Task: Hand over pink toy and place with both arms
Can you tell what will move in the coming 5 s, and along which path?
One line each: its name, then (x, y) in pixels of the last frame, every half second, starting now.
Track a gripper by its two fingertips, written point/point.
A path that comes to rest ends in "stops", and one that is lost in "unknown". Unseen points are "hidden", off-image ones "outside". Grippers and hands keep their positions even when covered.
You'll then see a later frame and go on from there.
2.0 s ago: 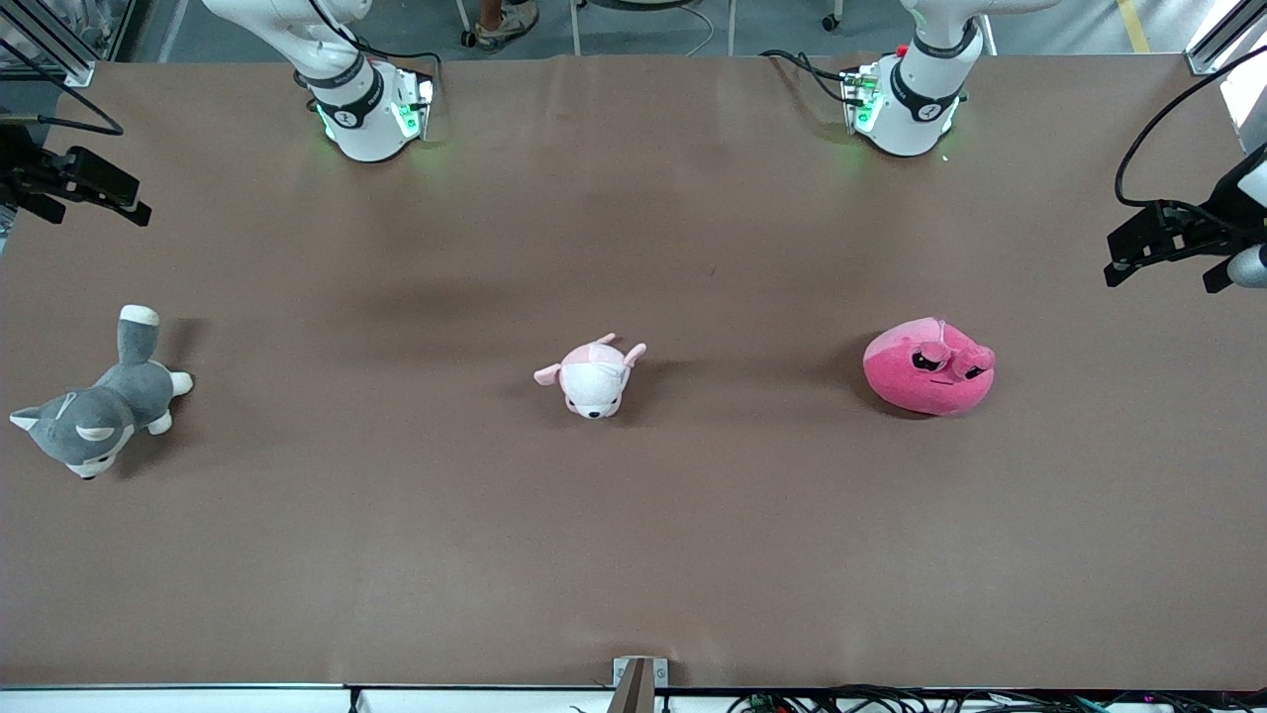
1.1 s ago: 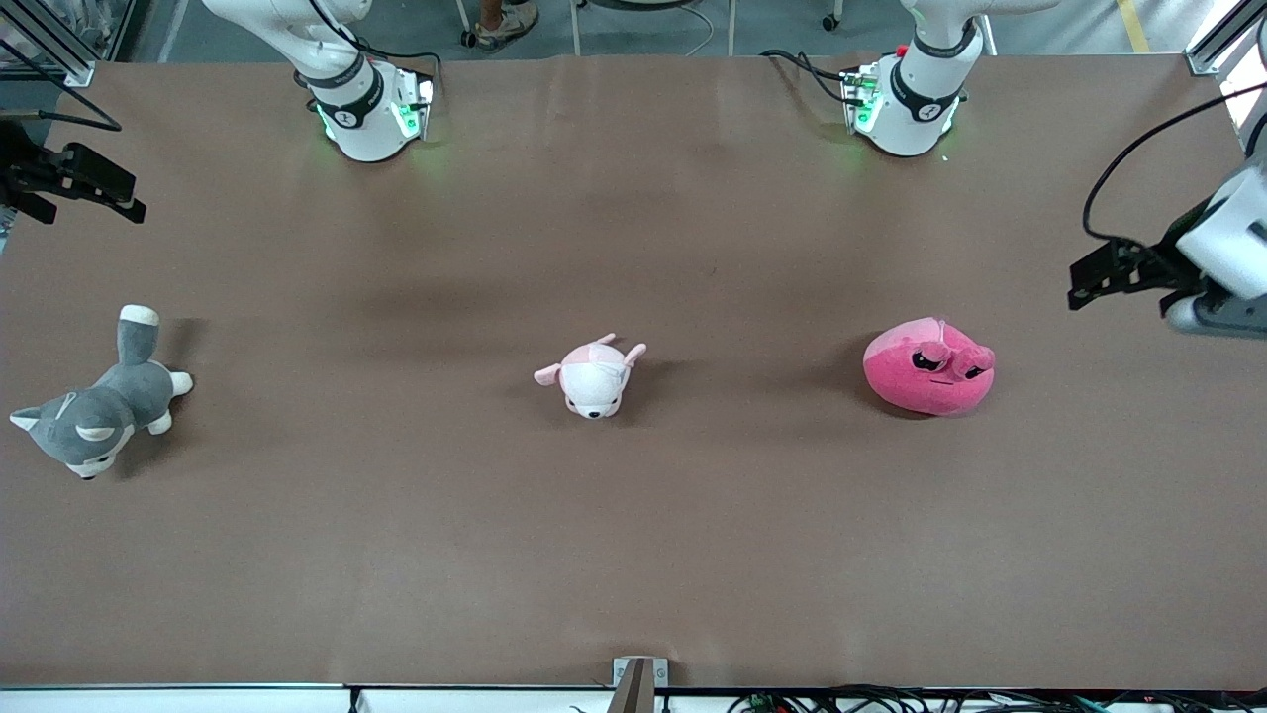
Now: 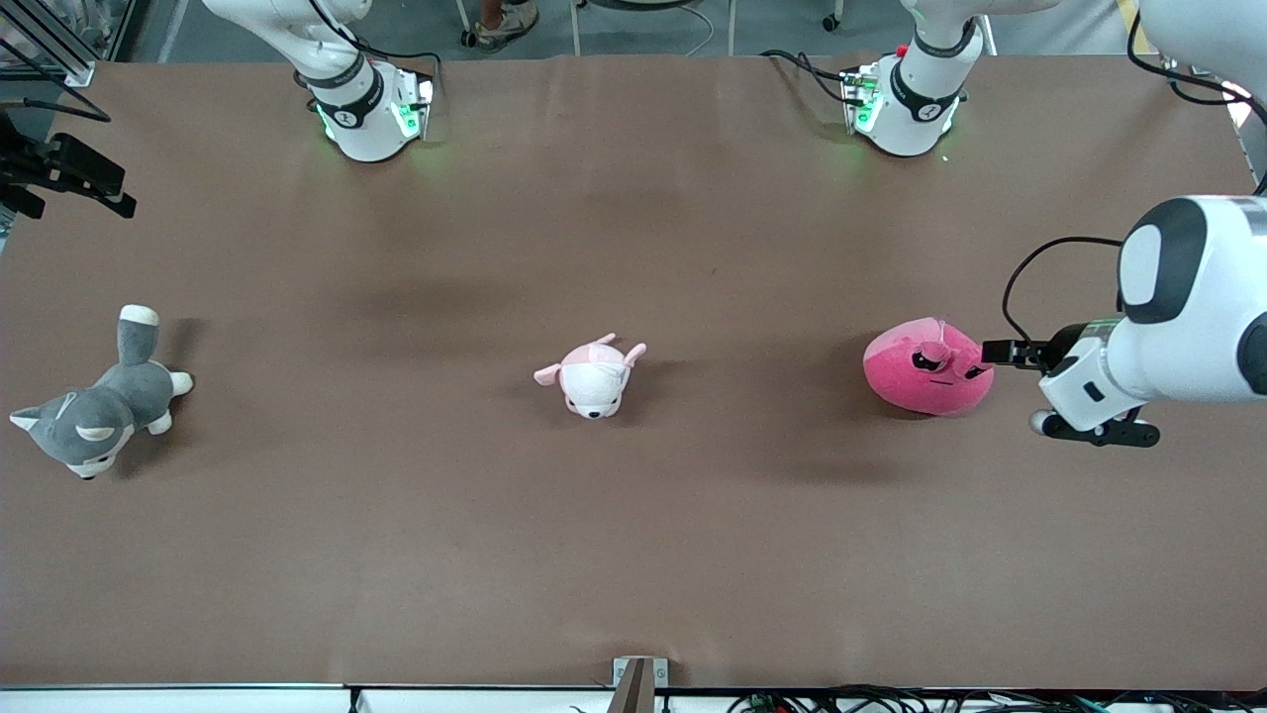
round bright pink plush toy: (928, 366) (928, 366) (929, 366) (930, 370) (906, 372) (830, 345) (751, 317) (663, 287) (608, 271) (586, 269) (575, 271)
robot's left gripper: (985, 363)/(1049, 369) (961, 367)/(1020, 372) (953, 359)/(1004, 364) (962, 359)/(982, 361) (965, 369)/(972, 370) (893, 334)/(901, 334) (760, 277)/(768, 276) (655, 231)/(663, 230) (579, 205)/(588, 205) (572, 210)/(580, 210) (567, 211)/(576, 211)
robot's right gripper: (44, 211)/(129, 210) (44, 214)/(129, 213) (54, 225)/(137, 225) (56, 232)/(138, 232) (84, 286)/(159, 288) (127, 290)/(190, 312) (290, 268)/(332, 317) (453, 238)/(477, 298) (539, 217)/(557, 277) stops

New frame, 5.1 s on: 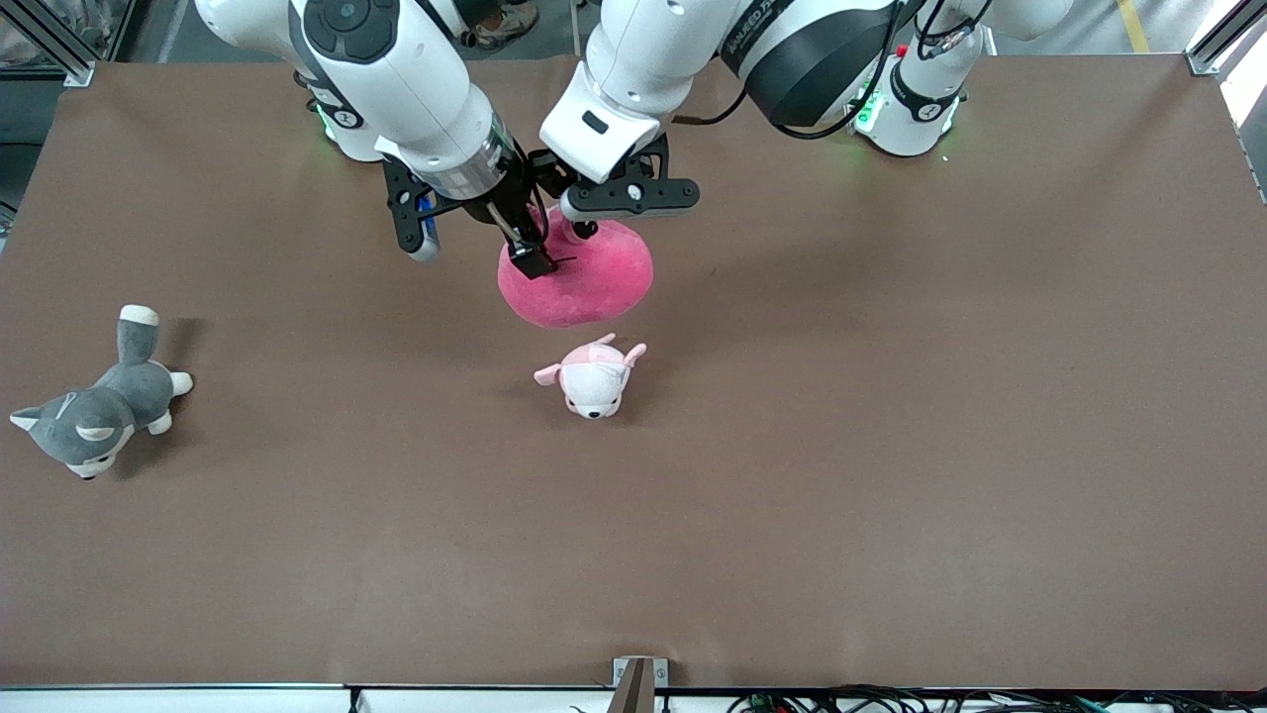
round bright pink plush toy: (574, 271) (586, 267) (578, 269) (543, 281) (449, 324) (374, 342) (355, 355) (352, 363) (352, 370) stops
robot's left gripper: (567, 211)/(575, 211) (566, 212)/(575, 211) (566, 212)/(575, 212) (555, 212)/(584, 211) (583, 166)/(661, 166) (833, 131)/(918, 148) (968, 137)/(1052, 155) (1026, 221)/(1109, 237) (1034, 263)/(1116, 280) (1068, 278)/(1152, 292) (1078, 277)/(1164, 291)
robot's right gripper: (533, 218)/(549, 269) (537, 231)/(544, 254) (537, 235)/(540, 245) (519, 248)/(522, 258) (419, 297)/(422, 308) (328, 323)/(332, 332) (306, 343)/(311, 351) (314, 345)/(320, 353) (275, 345)/(306, 375) (136, 370)/(199, 378) (76, 336)/(154, 337)

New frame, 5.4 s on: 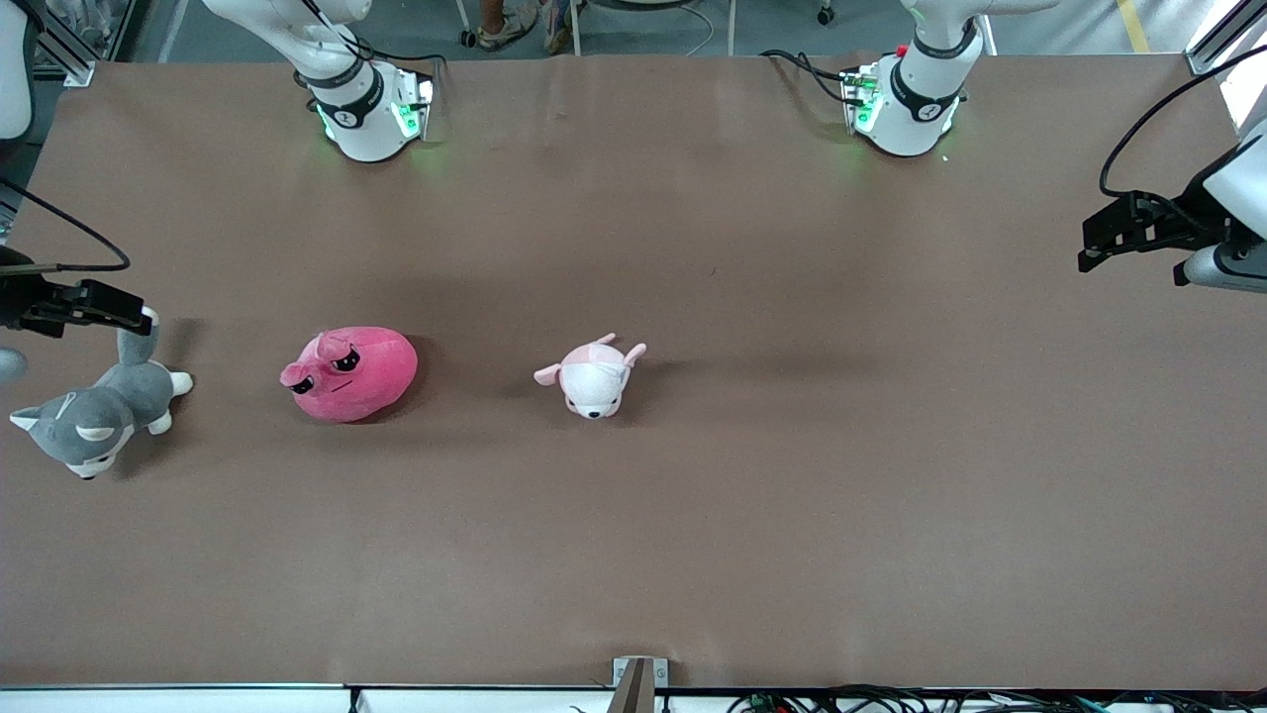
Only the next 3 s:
robot's right gripper: (63, 329)/(144, 327) (86, 330)/(166, 329) (73, 288)/(155, 288) (67, 236)/(150, 235) (59, 204)/(145, 202) (67, 211)/(151, 208) (69, 211)/(152, 208)

